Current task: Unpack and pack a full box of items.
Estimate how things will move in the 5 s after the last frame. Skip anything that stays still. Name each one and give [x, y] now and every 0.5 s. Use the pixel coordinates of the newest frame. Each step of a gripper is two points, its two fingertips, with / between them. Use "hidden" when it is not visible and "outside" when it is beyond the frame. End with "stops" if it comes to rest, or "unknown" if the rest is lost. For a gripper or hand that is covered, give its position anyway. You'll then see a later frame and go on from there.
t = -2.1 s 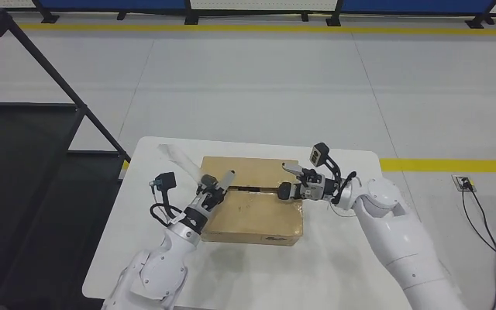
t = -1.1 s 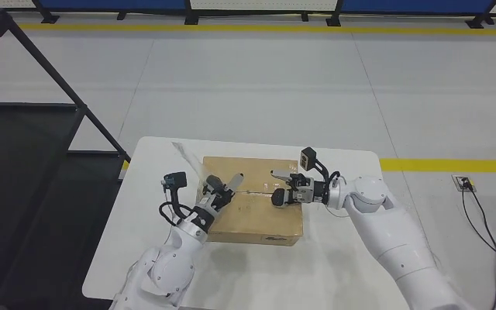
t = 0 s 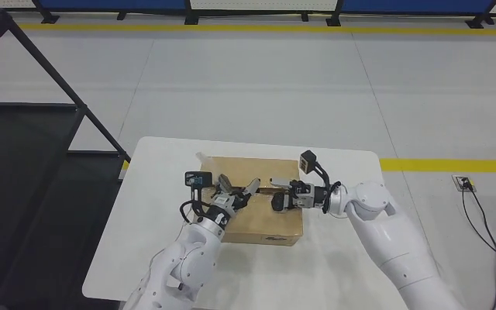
clear tape strip: [208, 174] [213, 179] [214, 182] [216, 186] [217, 188] [218, 189] [219, 189] [219, 188] [220, 188] [225, 191] [228, 192]
robot's left gripper: [222, 178]/[260, 180] [219, 179]/[256, 180] [218, 180]/[257, 184] [225, 181]/[266, 186] [232, 182]/[273, 188] [229, 182]/[270, 187] [223, 186]/[263, 190] [219, 188]/[256, 191] [229, 183]/[270, 190] [236, 180]/[277, 188] [230, 168]/[269, 173]
robot's right gripper: [272, 179]/[273, 202] [285, 166]/[283, 188] [281, 169]/[282, 194] [279, 171]/[281, 197] [278, 174]/[281, 199] [278, 175]/[281, 199] [278, 173]/[281, 198] [280, 171]/[281, 193] [286, 174]/[285, 195] [290, 176]/[288, 197] [302, 176]/[295, 194]

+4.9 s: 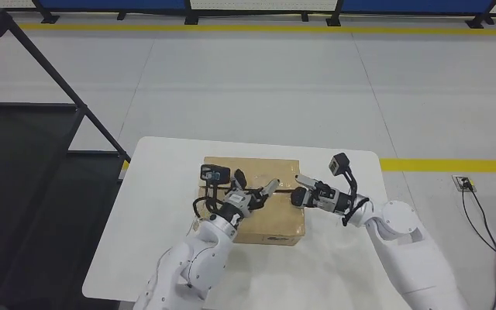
robot's left gripper: [237, 173]/[279, 181] [157, 161]/[164, 149] [154, 178]/[160, 163] [162, 182]/[169, 169] [188, 186]/[197, 173] [193, 187]/[203, 173] [197, 188]/[209, 175] [190, 184]/[196, 171] [202, 186]/[202, 165] [208, 186]/[207, 164] [209, 187]/[205, 166]
robot's right gripper: [298, 176]/[293, 195] [292, 175]/[290, 190] [224, 183]/[251, 186] [213, 176]/[247, 174] [206, 195]/[244, 187] [213, 189]/[254, 183] [226, 184]/[268, 183] [238, 174]/[275, 177] [237, 185]/[283, 171] [236, 194]/[279, 171] [241, 189]/[258, 177]

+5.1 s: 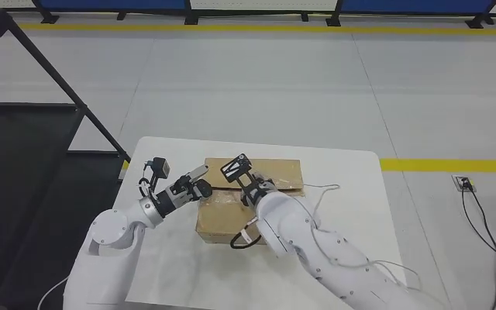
robot's right gripper: [241, 190]/[258, 178] [249, 185]/[249, 184] [250, 179]/[250, 179] [256, 178]/[256, 178] [246, 189]/[284, 178] [255, 184]/[308, 174] [239, 196]/[282, 173] [252, 187]/[298, 171] [285, 183]/[338, 181] [255, 192]/[306, 176] [251, 199]/[293, 176]

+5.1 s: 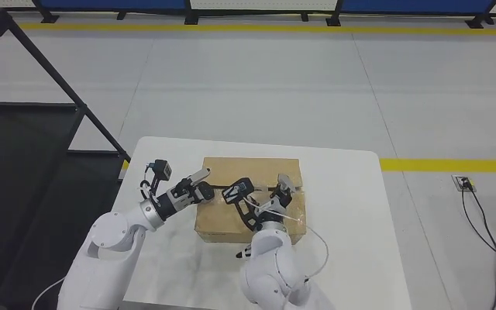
clear tape strip: [232, 195] [232, 195] [232, 195] [232, 195] [232, 194] [231, 189] [230, 183] [229, 176] [229, 170] [230, 165] [231, 161]
robot's left gripper: [211, 190]/[207, 169] [210, 189]/[205, 169] [207, 189]/[201, 169] [205, 189]/[199, 169] [207, 191]/[201, 171] [202, 194]/[192, 174] [201, 211]/[188, 194] [205, 213]/[197, 193] [205, 211]/[198, 190] [198, 204]/[185, 183] [187, 200]/[169, 179]
robot's right gripper: [249, 201]/[288, 176] [250, 195]/[285, 170] [255, 187]/[277, 171] [255, 184]/[266, 175] [260, 171]/[260, 171] [252, 170]/[253, 170] [247, 167]/[248, 167] [243, 167]/[243, 167] [241, 162]/[242, 162] [250, 153]/[251, 153] [252, 153]/[253, 153]

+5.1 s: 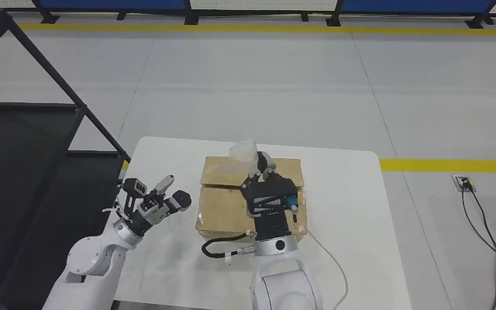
clear tape strip: [232, 160] [232, 162] [233, 164] [234, 168] [234, 174] [233, 174] [233, 174] [235, 174] stops
robot's left gripper: [189, 197]/[170, 176] [194, 184]/[181, 165] [200, 176]/[199, 173] [191, 175]/[191, 175] [186, 181]/[186, 181] [185, 179]/[185, 179] [186, 180]/[186, 180] [188, 185]/[188, 185] [190, 187]/[190, 187] [181, 188]/[178, 182] [184, 173]/[179, 169]
robot's right gripper: [254, 152]/[254, 152] [253, 154]/[254, 154] [256, 154]/[256, 154] [257, 153]/[258, 153] [259, 159]/[260, 159] [257, 163]/[258, 163] [255, 160]/[255, 160] [259, 163]/[259, 163] [262, 164]/[262, 164] stops

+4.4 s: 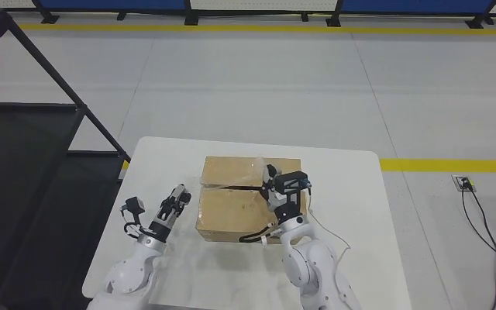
robot's left gripper: [184, 189]/[182, 184] [174, 173]/[168, 170] [204, 176]/[202, 166] [209, 181]/[209, 169] [211, 181]/[210, 169] [212, 181]/[212, 170] stops
robot's right gripper: [262, 166]/[263, 166] [263, 167]/[264, 167] [262, 167]/[263, 167] [262, 169]/[263, 169] [254, 173]/[275, 169] [253, 171]/[285, 165] [213, 165]/[258, 138] [215, 157]/[262, 137] [224, 143]/[268, 134] [243, 160]/[277, 140] [251, 165]/[266, 154]

